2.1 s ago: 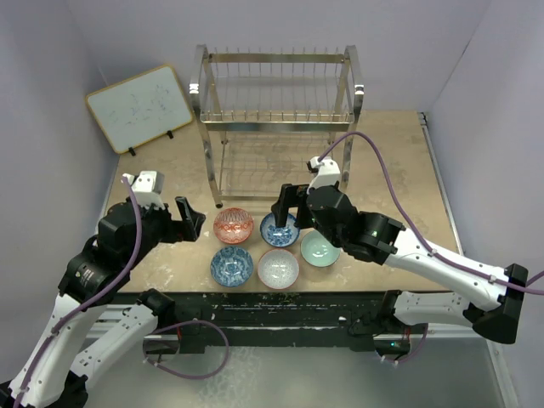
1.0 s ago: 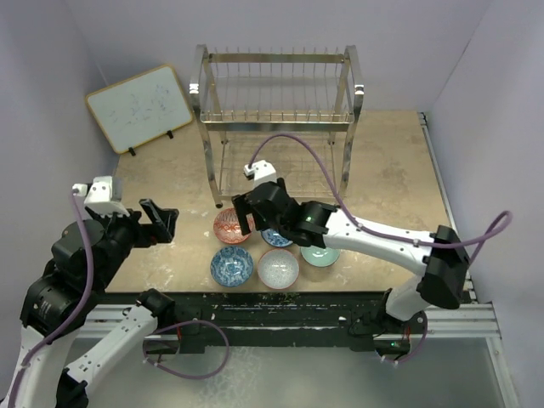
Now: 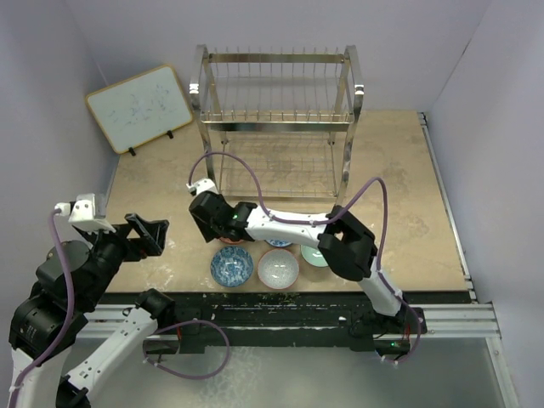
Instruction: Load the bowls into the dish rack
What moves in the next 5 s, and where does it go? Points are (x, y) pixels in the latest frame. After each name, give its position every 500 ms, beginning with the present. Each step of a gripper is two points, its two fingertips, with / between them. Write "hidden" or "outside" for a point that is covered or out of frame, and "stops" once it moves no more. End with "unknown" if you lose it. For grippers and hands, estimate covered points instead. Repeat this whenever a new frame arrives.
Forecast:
blue zigzag bowl with red interior: (233, 225) (233, 224) (234, 224) hidden (234, 206) (228, 206) (234, 202) (237, 177) (235, 152) (233, 139) (233, 145)
robot's left gripper: (132, 224)/(166, 221) (130, 226)/(164, 223) (129, 229)/(163, 225) (126, 229)/(160, 225) (123, 228)/(157, 224) (122, 228)/(156, 223) (120, 227)/(155, 222) (114, 226)/(148, 222) stops
robot's right gripper: (207, 230)/(221, 222) (216, 230)/(224, 225) (222, 226)/(222, 226) (218, 211)/(218, 210) (216, 210)/(216, 210) (216, 203)/(216, 203) (223, 199)/(223, 199) (232, 170)/(232, 170) (233, 143)/(233, 143) (233, 127)/(233, 127) (233, 135)/(233, 136)

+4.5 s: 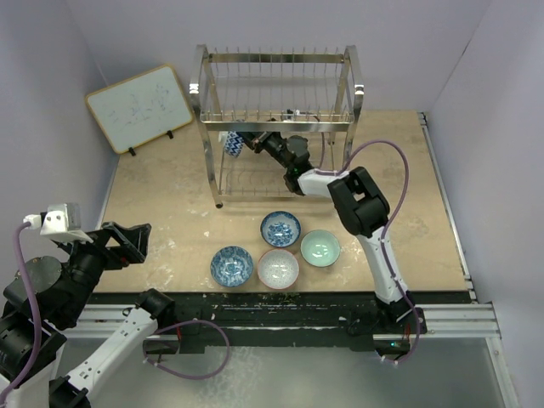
blue zigzag bowl with red interior: (233, 139) (233, 145) (234, 150) (239, 156) (243, 158) (245, 161) (247, 164) (248, 166) (247, 166) (245, 163) (242, 155)
robot's right gripper: (233, 127)/(233, 127) (233, 135)/(233, 136) (237, 137)/(237, 138) (245, 142)/(244, 145) (252, 144)/(252, 149) (256, 148)/(258, 155) (260, 148)/(266, 155) (263, 137)/(270, 144) (248, 157)/(256, 161) (249, 162)/(252, 163) (245, 162)/(247, 163)

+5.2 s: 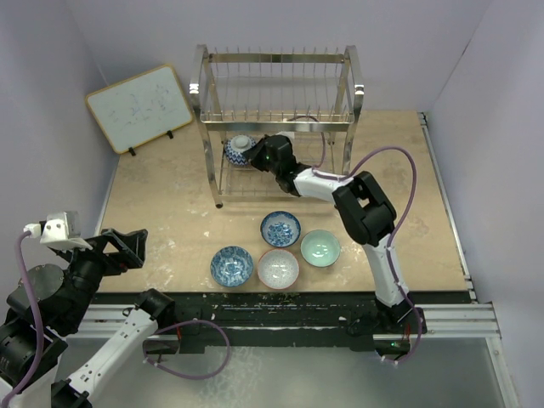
blue and white floral bowl: (280, 229) (280, 229) (280, 229) (280, 229) (280, 229) (280, 229) (280, 229) (280, 229) (280, 229) (280, 222) (268, 208)
robot's left gripper: (108, 234)/(144, 230) (107, 234)/(143, 230) (109, 235)/(144, 230) (107, 237)/(143, 232) (106, 238)/(142, 233) (106, 238)/(142, 233) (107, 238)/(143, 233) (108, 241)/(143, 236) (106, 246)/(142, 241) (102, 247)/(138, 241) (101, 247)/(136, 241)
robot's right gripper: (245, 153)/(247, 154) (248, 148)/(250, 149) (245, 149)/(247, 150) (239, 147)/(241, 149) (248, 155)/(252, 157) (246, 167)/(255, 171) (246, 213)/(266, 213) (256, 231)/(273, 228) (264, 234)/(269, 233) (269, 229)/(269, 229) (248, 205)/(249, 204)

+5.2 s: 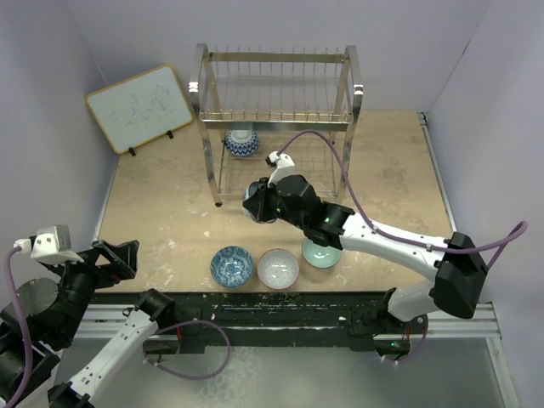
blue and white floral bowl: (261, 202) (235, 210) (234, 190) (235, 174) (236, 161) (233, 160) (238, 162) (244, 165) (249, 169) (250, 174) (250, 174)
robot's left gripper: (100, 247)/(135, 241) (97, 247)/(132, 241) (89, 248)/(124, 241) (88, 248)/(123, 241) (91, 247)/(126, 241) (91, 246)/(127, 240) (92, 245)/(128, 239) (95, 244)/(131, 239) (97, 244)/(132, 239) stops
robot's right gripper: (245, 202)/(245, 202) (228, 207)/(228, 207) (232, 185)/(232, 185) (230, 155)/(230, 155) (239, 145)/(239, 145) (238, 149)/(238, 149) (245, 150)/(245, 150) (253, 149)/(254, 153) (259, 153)/(262, 158) (265, 152)/(272, 159) (254, 151)/(264, 156)

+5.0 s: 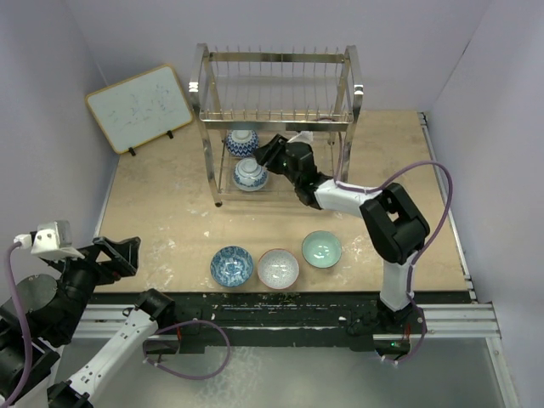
blue and white floral bowl: (250, 174) (250, 174) (251, 173) (256, 167) (270, 157) (272, 155) hidden hidden hidden (314, 145) (314, 145)
robot's right gripper: (253, 152)/(264, 156) (238, 171)/(250, 171) (232, 183)/(244, 182) (241, 173)/(253, 173) (271, 161)/(283, 164) (267, 163)/(278, 165) (249, 155)/(260, 155) (274, 150)/(284, 152) (288, 150)/(299, 153) (280, 149)/(293, 150) (258, 210)/(276, 206)

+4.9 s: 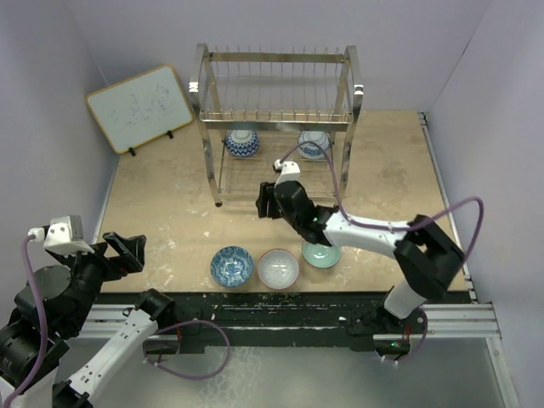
mint green bowl: (321, 249) (321, 249) hidden hidden (323, 247) (327, 240) (296, 214) (266, 203) (237, 192) (234, 168) (236, 157)
robot's left gripper: (107, 242)/(142, 236) (109, 240)/(145, 235) (113, 238)/(148, 235) (114, 238)/(148, 234) (113, 239)/(148, 235) (112, 240)/(147, 236) (110, 239)/(144, 236) (105, 239)/(139, 235) (103, 238)/(137, 235) (98, 237)/(133, 234) (96, 237)/(131, 234)
robot's right gripper: (257, 201)/(274, 198) (282, 244)/(302, 241) (298, 252)/(314, 252) (305, 247)/(315, 248) (307, 247)/(314, 248) (314, 239)/(314, 239) (281, 214)/(282, 214) (239, 194)/(239, 194) (229, 189)/(229, 189) (239, 164)/(239, 164) (237, 144)/(237, 144)

